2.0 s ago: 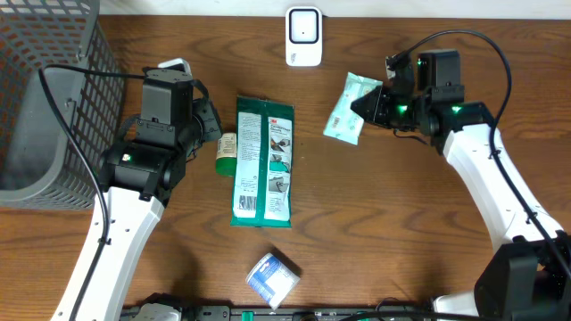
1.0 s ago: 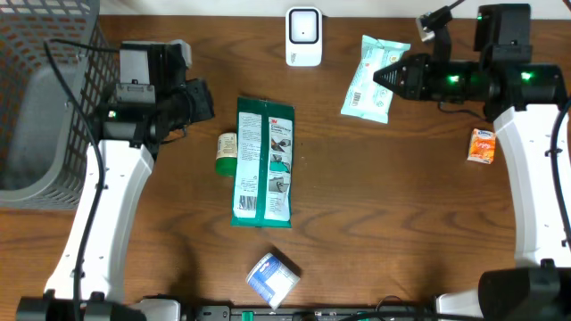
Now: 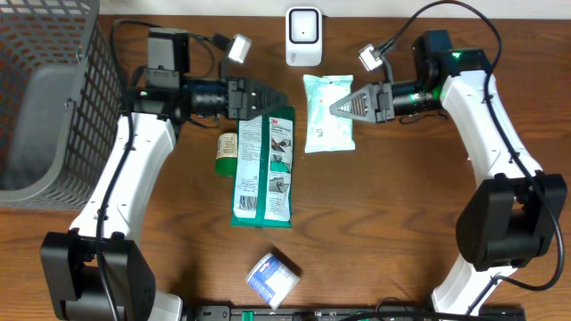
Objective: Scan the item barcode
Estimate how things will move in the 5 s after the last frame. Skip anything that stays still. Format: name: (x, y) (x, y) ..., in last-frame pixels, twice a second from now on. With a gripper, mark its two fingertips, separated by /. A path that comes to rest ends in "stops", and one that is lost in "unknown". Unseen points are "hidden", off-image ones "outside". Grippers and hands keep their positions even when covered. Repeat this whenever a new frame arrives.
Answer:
mint green wipes packet: (328, 113) (316, 113) (309, 113) (302, 115) (298, 112) (297, 107) (297, 102) (300, 95) (297, 92) stops
robot's left gripper: (282, 96)/(288, 98) (296, 101)/(302, 104) (295, 98)/(302, 101) (300, 91)/(303, 94) (299, 91)/(300, 91) (301, 83)/(302, 83) (300, 81)/(301, 81) (298, 83)/(304, 83) (299, 84)/(304, 84) (306, 85)/(309, 86) (305, 81)/(307, 81)
robot's right gripper: (330, 110)/(330, 110) (318, 111)/(318, 111) (312, 110)/(312, 110) (302, 112)/(302, 112) (299, 105)/(299, 105) (304, 110)/(303, 108) (302, 116)/(302, 116) (305, 110)/(305, 110) (305, 110)/(305, 110) (301, 108)/(301, 108) (303, 109)/(299, 107)

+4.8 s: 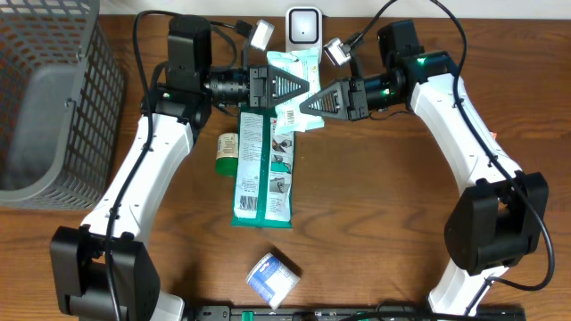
mint green wipes packet: (295, 91) (293, 85) (289, 77) (280, 74) (287, 43) hidden hidden (320, 29) (321, 29) (321, 29) hidden
robot's left gripper: (306, 84)/(307, 84) (304, 78)/(305, 79) (298, 70)/(300, 70) (286, 67)/(288, 66) (291, 34)/(295, 36) (303, 18)/(307, 20) (309, 7)/(312, 10) (317, 22)/(318, 25) stops
robot's right gripper: (301, 108)/(301, 108) (313, 107)/(312, 107) (345, 120)/(362, 123) (388, 129)/(427, 133) (423, 124)/(464, 135) stops

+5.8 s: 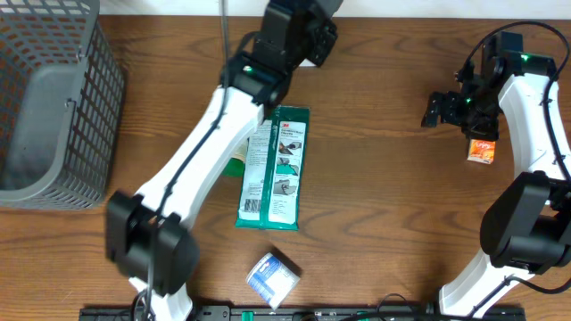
robot's left gripper: (325, 18)/(329, 20) (347, 94)/(349, 95) (357, 106)/(359, 107) (361, 104)/(363, 105) (358, 101)/(360, 103) (355, 99)/(356, 100) (358, 103)/(359, 104) stops
robot's right gripper: (423, 124)/(464, 136) (425, 107)/(465, 119) (402, 93)/(409, 101) (388, 81)/(386, 81) (373, 86)/(370, 81) (375, 87)/(371, 77) (352, 90)/(350, 83) (352, 84)/(352, 83) (358, 80)/(358, 80) (360, 85)/(357, 74) (354, 88)/(353, 82)

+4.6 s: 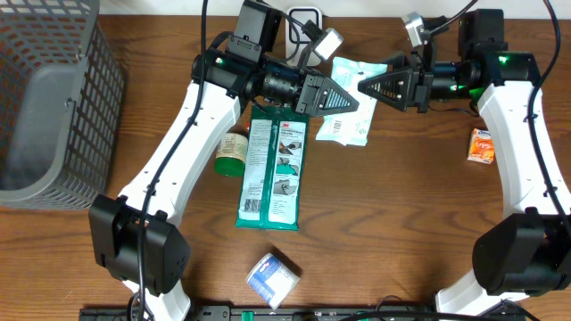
mint green wipes packet: (351, 102) (351, 102) (350, 101) (349, 97) (351, 98) (355, 95) (364, 88) (359, 72) (351, 53) (343, 35) (343, 45)
robot's left gripper: (356, 104)/(357, 105) (356, 104)/(357, 105) (355, 103)/(356, 104) (355, 103)/(355, 104) (355, 105)/(356, 106) (351, 94)/(360, 101) (296, 62)/(302, 63) (250, 55)/(251, 55) (154, 34)/(169, 33) (101, 42)/(142, 34) (94, 46)/(144, 37)
robot's right gripper: (359, 86)/(357, 77) (353, 89)/(352, 82) (352, 85)/(352, 84) (352, 82)/(351, 79) (351, 86)/(351, 83) (358, 82)/(358, 82) (366, 76)/(366, 76) (372, 75)/(373, 75) (362, 51)/(363, 50) (345, 16)/(346, 15) (342, 29)/(342, 29)

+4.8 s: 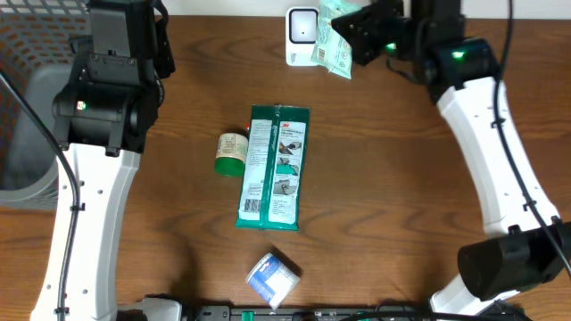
mint green wipes packet: (337, 36) (352, 59) (341, 119) (332, 139) (328, 147) (328, 147) (328, 146) (328, 139) (333, 108) (330, 91) hidden
robot's right gripper: (337, 24)/(338, 24) (358, 45)/(358, 45) (340, 110)/(340, 111) (325, 135)/(325, 135) (325, 136)/(325, 136) (325, 136)/(325, 136) (325, 136)/(325, 136) (324, 129)/(324, 130) (338, 103)/(339, 103) (325, 75)/(326, 75) (330, 57)/(331, 57)

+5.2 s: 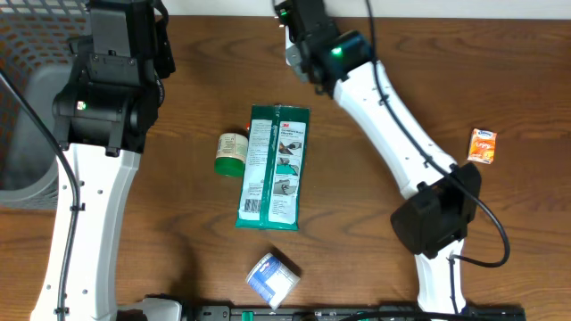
mint green wipes packet: hidden hidden (301, 32) (298, 32) (294, 31) (290, 34) (299, 21) (306, 14) (302, 19) (299, 20) hidden
robot's right gripper: (314, 45)/(315, 44) outside (286, 21)/(286, 21) (293, 24)/(293, 24) (285, 25)/(285, 25) (282, 33)/(282, 33) (285, 25)/(285, 24) (296, 11)/(297, 10) (294, 13)/(295, 12) (291, 12)/(292, 11) (297, 6)/(298, 5)

